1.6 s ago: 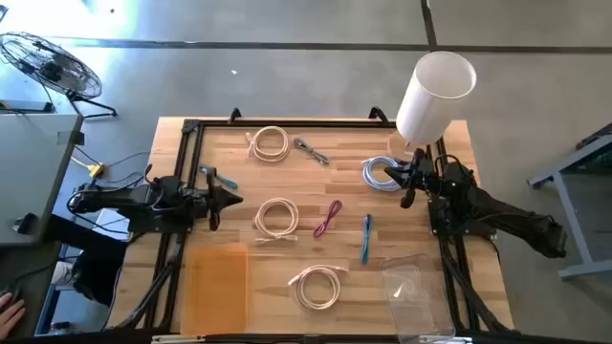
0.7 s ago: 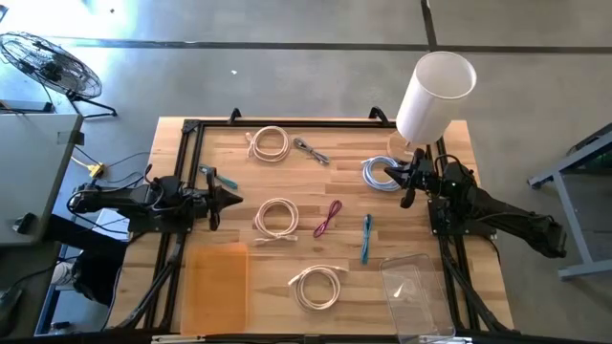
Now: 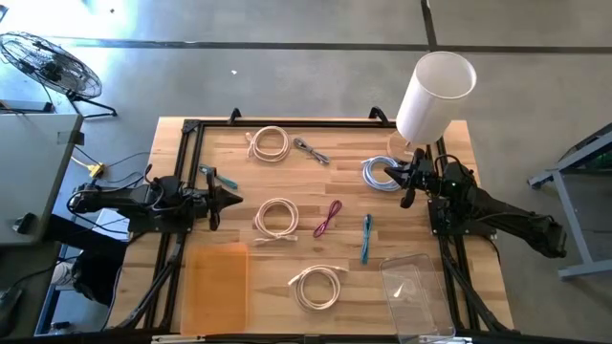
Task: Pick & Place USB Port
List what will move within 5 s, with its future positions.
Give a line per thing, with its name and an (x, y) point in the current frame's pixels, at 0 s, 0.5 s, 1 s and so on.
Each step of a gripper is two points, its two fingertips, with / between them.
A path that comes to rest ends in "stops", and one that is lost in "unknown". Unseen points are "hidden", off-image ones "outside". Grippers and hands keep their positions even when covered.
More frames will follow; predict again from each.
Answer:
robot's right gripper: (383, 170)/(383, 170) (383, 170)/(383, 170) (383, 170)/(383, 170) (383, 170)/(383, 170) (383, 170)/(383, 170) (383, 171)/(383, 171) (387, 170)/(387, 170) (388, 157)/(388, 157) (367, 151)/(367, 151) (377, 166)/(377, 166) (371, 178)/(371, 177)

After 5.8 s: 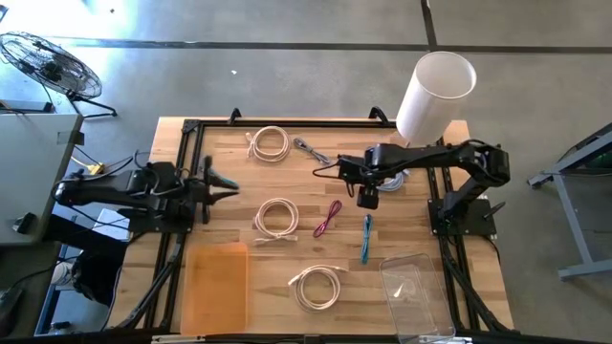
light blue coiled cable: (382, 173) (382, 173) (382, 173) (379, 171) (361, 170) (319, 185) (304, 202) (296, 218) (288, 235) (287, 241) (286, 241)
robot's left gripper: (240, 189)/(240, 193) (248, 182)/(248, 191) (249, 180)/(249, 189) (249, 181)/(249, 189) (249, 182)/(249, 190) (250, 191)/(248, 199) (254, 192)/(253, 199) (264, 202)/(262, 210) (278, 211)/(274, 219) (279, 226)/(274, 233) (274, 235)/(268, 242)
robot's right gripper: (367, 189)/(369, 176) (375, 186)/(377, 174) (374, 189)/(377, 179) (371, 186)/(372, 184) (363, 187)/(363, 185) (321, 204)/(321, 202) (305, 235)/(304, 233) (304, 244)/(303, 242) (304, 254)/(302, 252) stops

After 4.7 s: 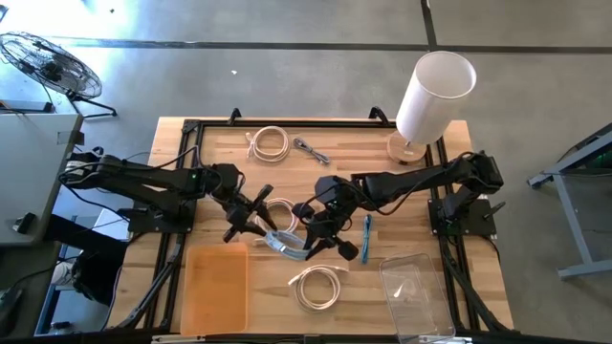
light blue coiled cable: (287, 244) (285, 239) (286, 236) (270, 226) (250, 214) (241, 222) (230, 250) (221, 280) (217, 292) (216, 294) (217, 287)
robot's left gripper: (276, 233)/(270, 240) (277, 231)/(273, 237) (279, 229)/(276, 232) (263, 201)/(262, 205) (242, 206)/(241, 210) (233, 211)/(232, 215) (219, 249)/(218, 252) (209, 278)/(208, 282) (204, 287)/(203, 291) (208, 287)/(206, 292) (213, 282)/(211, 287)
robot's right gripper: (304, 256)/(302, 254) (301, 252)/(299, 251) (297, 245)/(292, 236) (290, 215)/(288, 200) (299, 168)/(303, 154) (298, 164)/(301, 150) (298, 164)/(301, 150) (299, 166)/(302, 152) (299, 171)/(301, 158) stops

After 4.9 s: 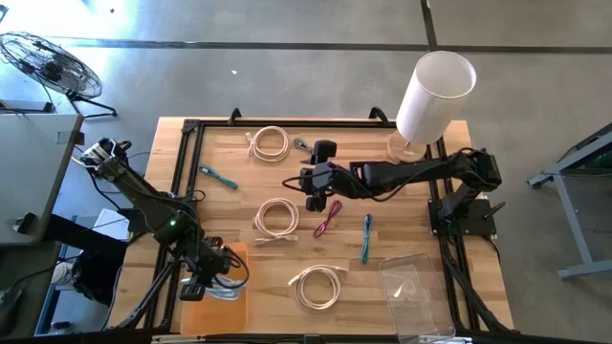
robot's left gripper: (213, 282)/(211, 288) (212, 280)/(210, 286) (212, 280)/(210, 286) (212, 280)/(210, 286) (218, 276)/(216, 282) (215, 275)/(214, 281) (217, 269)/(212, 283) (225, 259)/(217, 282) (245, 225)/(235, 249) (241, 179)/(232, 210) (241, 171)/(235, 202)
robot's right gripper: (298, 176)/(300, 163) (298, 176)/(300, 163) (296, 185)/(297, 171) (295, 192)/(295, 178) (295, 192)/(295, 178) (295, 192)/(295, 178) (295, 192)/(295, 178) (295, 192)/(295, 178) (295, 192)/(294, 178) (295, 192)/(294, 178) (289, 195)/(291, 181)

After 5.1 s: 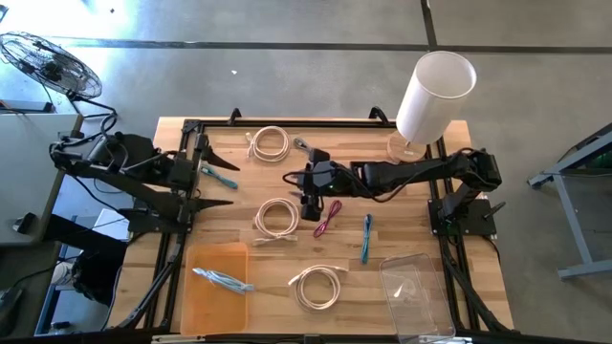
robot's left gripper: (241, 171)/(235, 202) (250, 174)/(244, 205) (255, 162)/(254, 192) (256, 160)/(255, 189) (260, 173)/(256, 201) (256, 177)/(255, 188) (237, 142)/(237, 144) (244, 167)/(244, 168) (248, 185)/(247, 186) (245, 188)/(244, 189) (244, 182)/(243, 184)
robot's right gripper: (289, 191)/(291, 177) (289, 187)/(291, 174) (300, 178)/(302, 165) (310, 176)/(313, 163) (310, 177)/(313, 164) (312, 178)/(315, 165) (321, 169)/(325, 157) (340, 188)/(344, 176) (359, 211)/(366, 203) (366, 223)/(375, 218) (362, 230)/(370, 226)

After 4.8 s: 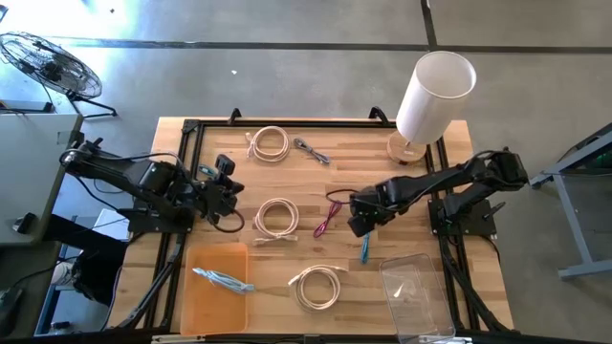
teal bundled USB cable: (366, 238) (366, 238) (366, 238) (367, 228) (356, 222) (370, 233) (394, 263) (415, 301) (416, 312) (410, 306) (406, 303)
robot's left gripper: (244, 186)/(244, 187) (244, 181)/(243, 182) (244, 181)/(243, 182) (244, 181)/(244, 182) (245, 182)/(244, 183) (244, 182)/(244, 183) (245, 186)/(244, 187) (245, 189)/(245, 190) (245, 194)/(244, 195) (244, 199)/(244, 200) (245, 193)/(245, 194)
robot's right gripper: (365, 227)/(374, 223) (364, 231)/(373, 227) (363, 231)/(371, 226) (363, 219)/(364, 219) (340, 214)/(340, 214) (347, 217)/(348, 217) (387, 253)/(387, 253) (404, 293)/(405, 292) (407, 300)/(408, 299) (410, 293)/(419, 287) (366, 229)/(372, 221)

